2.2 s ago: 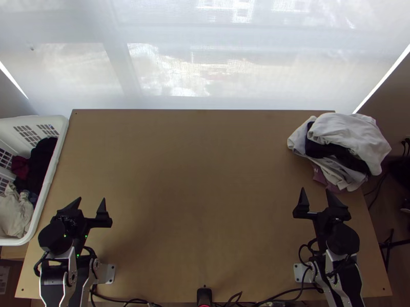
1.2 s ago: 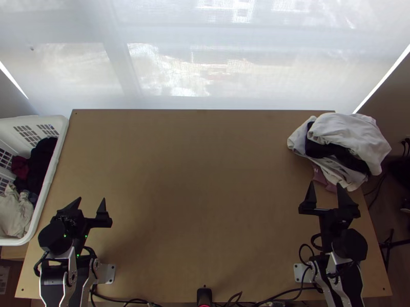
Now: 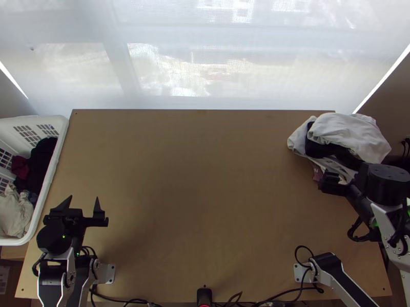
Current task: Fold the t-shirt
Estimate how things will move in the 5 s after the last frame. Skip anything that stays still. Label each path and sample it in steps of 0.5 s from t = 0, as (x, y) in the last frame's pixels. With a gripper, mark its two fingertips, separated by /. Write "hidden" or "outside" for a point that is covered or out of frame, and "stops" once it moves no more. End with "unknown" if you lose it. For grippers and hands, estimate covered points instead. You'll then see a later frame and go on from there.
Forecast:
beige t-shirt: (14, 213) hidden (14, 213) (14, 213) (14, 213) (14, 213) (14, 213) (13, 212) (14, 197) (19, 170) (24, 142)
robot's left gripper: (74, 196)/(100, 199) (29, 173)/(58, 165) (1, 158)/(27, 149) outside/(12, 168) outside/(12, 192) (4, 207)/(21, 196) (15, 210)/(24, 204) (15, 204)/(15, 204) outside outside outside
robot's right gripper: (323, 168)/(354, 174) (320, 169)/(351, 173) (324, 167)/(356, 172) (329, 167)/(361, 174) (332, 176)/(365, 182) (335, 181)/(369, 187) (336, 182)/(370, 189) (337, 183)/(371, 190) (337, 181)/(371, 187) (331, 176)/(365, 180) (322, 175)/(357, 174)

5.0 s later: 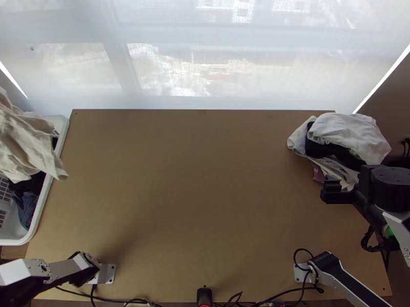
beige t-shirt: (24, 142) (74, 157) (123, 171) (148, 185) (154, 188) stops
robot's left gripper: outside (51, 103)/(52, 102) (128, 159)/(129, 159) (157, 200)/(158, 201) (147, 174)/(165, 190) (89, 169)/(114, 177) (85, 198)/(109, 199) (85, 204)/(109, 203) (88, 207)/(111, 206) stops
robot's right gripper: (322, 175)/(357, 174) (323, 175)/(357, 173) (327, 180)/(361, 179) (328, 185)/(363, 185) (327, 186)/(361, 185) (289, 169)/(320, 160) (221, 186)/(241, 163) (176, 200)/(190, 176) (160, 209)/(171, 186) (160, 205)/(161, 202) (162, 186)/(162, 186)

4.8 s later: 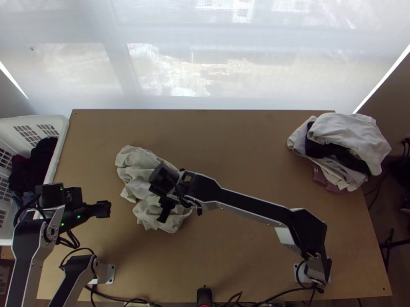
beige t-shirt: (154, 187) (153, 183) (164, 176) (198, 152) (252, 110) (252, 118) (220, 139) (206, 144) stops
robot's left gripper: (90, 207)/(112, 205) (90, 204)/(113, 202) (92, 204)/(114, 202) (94, 204)/(116, 203) (95, 202)/(117, 202) (96, 201)/(118, 201) (98, 185)/(120, 187) (117, 168)/(138, 175) (148, 179)/(165, 195) (170, 184)/(182, 205) (172, 177)/(184, 197)
robot's right gripper: (161, 197)/(161, 197) (169, 164)/(169, 163) (186, 130)/(186, 129) (220, 87)/(221, 86) (272, 12)/(272, 11) (277, 5)/(277, 5) (212, 50)/(212, 50) (192, 62)/(193, 62) (186, 66)/(186, 66) (184, 67)/(184, 67) (194, 63)/(195, 63)

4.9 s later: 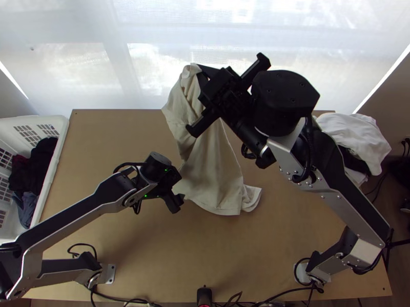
beige t-shirt: (204, 146) (208, 145) (208, 143) (201, 141) (188, 141) (177, 136) (171, 132) (181, 159) (177, 198) (179, 190) (181, 182)
robot's left gripper: (173, 178)/(185, 198) (182, 187)/(184, 190) (175, 182)/(175, 182) (148, 155)/(148, 155) (110, 123)/(110, 123) (70, 88)/(70, 88) (10, 71)/(10, 71) outside (53, 164)/(53, 164) (102, 137)/(102, 137) (111, 121)/(111, 121)
robot's right gripper: (193, 64)/(193, 63) (199, 61)/(199, 61) (207, 57)/(208, 57) (243, 45)/(243, 45) (269, 69)/(270, 69) (283, 72)/(283, 71) (315, 68)/(316, 68) (372, 86)/(372, 86) (311, 142)/(312, 141) (262, 118)/(262, 118) (249, 99)/(249, 99)

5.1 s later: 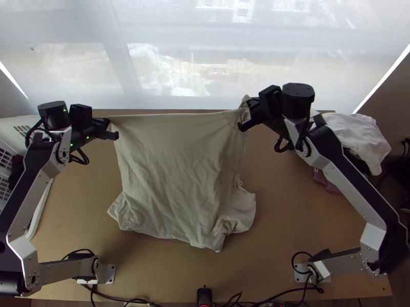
beige t-shirt: (182, 180) (182, 176) (183, 171) (183, 167) (183, 167) (183, 168) (183, 171) (183, 173) (183, 176) stops
robot's left gripper: (111, 120)/(111, 120) (119, 117)/(119, 117) (126, 117)/(126, 117) (128, 112)/(128, 112) (134, 114)/(134, 114) (131, 117)/(131, 117) (124, 120)/(124, 120) (126, 128)/(126, 128) (126, 140)/(126, 140) (128, 151)/(128, 151) (129, 158)/(129, 158)
robot's right gripper: (245, 98)/(245, 98) (235, 94)/(235, 94) (234, 97)/(234, 97) (235, 97)/(235, 97) (235, 98)/(235, 98) (237, 101)/(237, 101) (237, 113)/(237, 113) (240, 121)/(241, 121) (237, 136)/(237, 135) (240, 147)/(240, 147) (242, 153)/(242, 153)

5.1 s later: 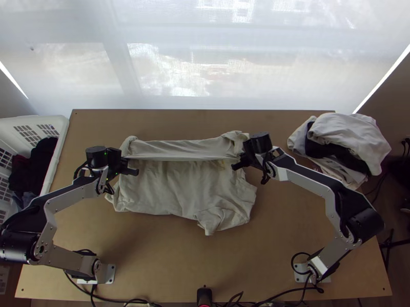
robot's left gripper: (129, 158)/(129, 158) (126, 162)/(132, 164) (115, 167)/(133, 173) (98, 182)/(115, 186) (102, 191)/(115, 194) (105, 193)/(117, 195) (110, 196)/(115, 196) (112, 193)/(112, 193) (109, 192)/(109, 192) (102, 176)/(102, 176) (100, 173)/(100, 173)
robot's right gripper: (241, 153)/(242, 153) (232, 157)/(247, 149) (236, 151)/(256, 140) (242, 148)/(264, 136) (244, 153)/(265, 141) (244, 156)/(265, 144) (245, 158)/(266, 146) (242, 164)/(263, 151) (236, 217)/(249, 195) (224, 245)/(231, 219) (215, 245)/(222, 223)

